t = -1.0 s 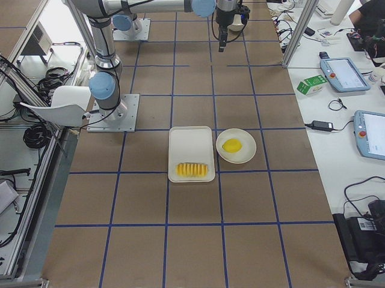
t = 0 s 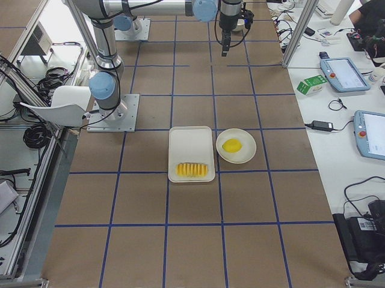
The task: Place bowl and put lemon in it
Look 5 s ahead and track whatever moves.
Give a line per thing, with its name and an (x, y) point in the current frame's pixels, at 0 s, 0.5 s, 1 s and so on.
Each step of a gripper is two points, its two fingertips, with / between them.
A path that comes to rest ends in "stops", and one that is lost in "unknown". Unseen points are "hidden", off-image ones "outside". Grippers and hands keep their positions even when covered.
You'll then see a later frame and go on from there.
white bowl: (237, 22) (237, 22) (237, 22) (237, 22) (237, 22) (237, 22) (237, 25) (237, 28) (230, 37) (219, 49) (215, 54)
yellow lemon: (232, 145) (232, 145) (232, 145) (232, 145) (232, 145) (232, 144) (228, 130) (224, 115) (222, 95) (221, 71) (221, 58)
left gripper: (224, 56)/(224, 49) (231, 92)/(231, 84) (236, 128)/(236, 119) (238, 147)/(237, 137) (237, 149)/(235, 139) (235, 151)/(234, 140) (231, 137)/(230, 126) (228, 122)/(227, 111) (225, 102)/(224, 91) (222, 78)/(222, 68) (222, 65)/(222, 55)
right gripper: outside outside outside outside outside (235, 20)/(235, 16) (235, 23)/(235, 19) (235, 25)/(235, 22) (228, 33)/(228, 30) (217, 45)/(217, 42) outside

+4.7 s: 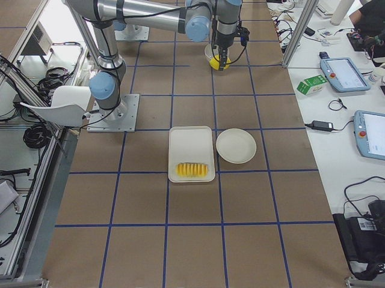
yellow lemon: (220, 62) (222, 56) (224, 50) (223, 48) (220, 50) (217, 54) (216, 57) stops
left gripper: (221, 69)/(221, 59) (222, 63)/(222, 53) (224, 56)/(224, 46) (222, 55)/(222, 45) (220, 56)/(220, 47) (217, 59)/(217, 50) (217, 53)/(217, 45) (215, 45)/(215, 38) stops

